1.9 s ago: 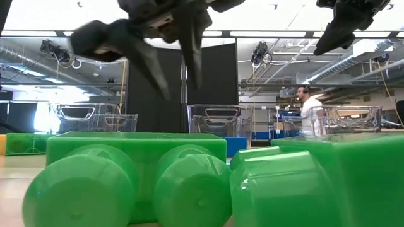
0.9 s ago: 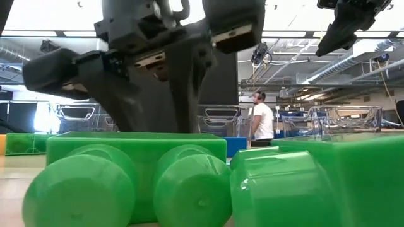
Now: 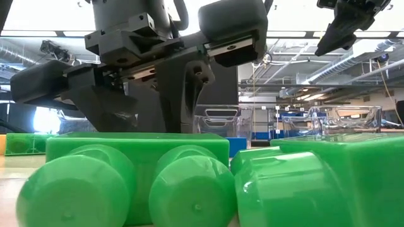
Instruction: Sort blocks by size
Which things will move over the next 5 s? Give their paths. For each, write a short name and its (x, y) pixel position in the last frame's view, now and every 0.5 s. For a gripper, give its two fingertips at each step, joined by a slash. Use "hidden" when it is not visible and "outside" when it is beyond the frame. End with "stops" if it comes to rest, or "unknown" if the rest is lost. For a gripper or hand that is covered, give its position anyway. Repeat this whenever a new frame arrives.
flat yellow block: hidden hidden hidden (134, 96) (181, 67) (198, 84) (215, 100) (213, 120) (215, 119) (217, 119) hidden
robot's left gripper: (131, 188)/(173, 181) (129, 190)/(155, 186) (131, 171)/(154, 167) (151, 102)/(167, 98) (187, 70)/(194, 66) (204, 76)/(208, 72) (220, 98)/(224, 94) (218, 117)/(222, 114) (220, 117)/(224, 114) (220, 117)/(227, 112) (220, 114)/(228, 109)
robot's right gripper: (319, 48)/(317, 55) (319, 48)/(317, 55) (319, 48)/(317, 55) (316, 45)/(314, 52) (315, 43)/(313, 52) (305, 49)/(308, 56) (293, 58)/(299, 65) (291, 59)/(297, 66) stops

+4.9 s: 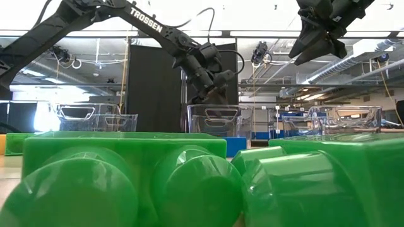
robot's left gripper: (221, 115)/(229, 110) (217, 103)/(225, 97) (220, 72)/(228, 64) (222, 60)/(232, 52) (224, 44)/(234, 34) (177, 63)/(184, 48) (153, 90)/(157, 79) (155, 84)/(156, 68) (162, 72)/(161, 53) (162, 73)/(160, 56) (163, 71)/(159, 56)
robot's right gripper: (290, 58)/(295, 64) (299, 64)/(304, 71) (339, 67)/(342, 75) (352, 72)/(355, 79) (374, 84)/(377, 93) outside outside (402, 99)/outside (403, 93)/outside outside outside

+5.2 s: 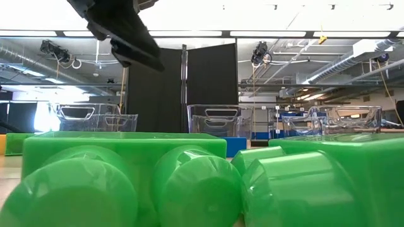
red block: hidden hidden hidden (386, 106) (330, 88) (305, 83) (322, 110) (332, 132) (333, 134) hidden hidden
robot's left gripper: (161, 69)/(156, 55) (134, 50)/(125, 35) (105, 37)/(91, 19) (106, 36)/(91, 21) (112, 40)/(103, 27) (119, 40)/(117, 28) (121, 39)/(121, 26) (121, 40)/(121, 26) (121, 40)/(121, 26) (122, 45)/(122, 32) (124, 41)/(124, 27)
robot's right gripper: outside outside outside outside (305, 75)/(310, 79) (303, 79)/(307, 82) (325, 111)/(329, 112) (330, 130)/(334, 131) (328, 133)/(333, 134) (325, 130)/(332, 130) (322, 92)/(326, 94)

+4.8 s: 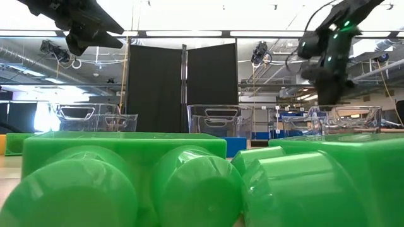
robot's left gripper: (122, 45)/(122, 32) (127, 35)/(128, 20) (120, 41)/(121, 27) (111, 38)/(110, 26) (112, 34)/(111, 21) (109, 39)/(106, 18) (79, 72)/(86, 60) (65, 83)/(71, 74) (50, 108)/(54, 108) (39, 127)/(38, 133) (40, 135)/(39, 141)
robot's right gripper: (321, 109)/(327, 110) (322, 68)/(324, 70) (317, 57)/(318, 57) (321, 73)/(322, 74) (315, 77)/(316, 78) (314, 76)/(315, 77) (311, 74)/(311, 75) (309, 73)/(310, 74) stops

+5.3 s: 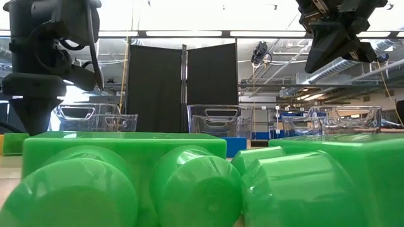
green block: (29, 144) hidden hidden hidden hidden hidden hidden hidden hidden hidden (44, 144)
robot's left gripper: (36, 141)/(35, 148) (31, 148)/(31, 153) (42, 134)/(43, 139) (32, 121)/(35, 131) (27, 137)/(29, 148) (48, 124)/(53, 127) (68, 120)/(43, 121) (60, 139)/(29, 143) (50, 141)/(32, 142) (57, 130)/(45, 130) (66, 115)/(55, 114)

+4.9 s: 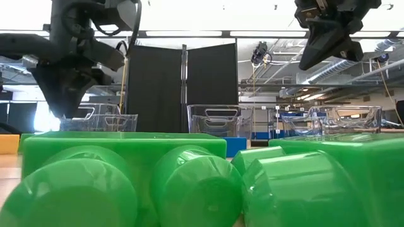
green block: (44, 144) (44, 144) (44, 144) (36, 141) (27, 139) (72, 98) (144, 55) (223, 10) (240, 0) hidden hidden
robot's left gripper: (68, 117)/(57, 116) (52, 114)/(35, 113) (62, 127)/(38, 128) (46, 149)/(23, 154) (30, 146)/(16, 149) (70, 115)/(61, 113) (180, 59)/(179, 52) (243, 5)/outside outside outside outside
robot's right gripper: (300, 69)/(301, 70) (296, 67)/(297, 68) (292, 63)/(292, 64) (293, 61)/(294, 62) (293, 60)/(293, 61) (292, 59)/(293, 61) (279, 44)/(279, 46) (286, 8)/(286, 10) (260, 3)/(260, 15) outside/(247, 15) outside/(243, 1)

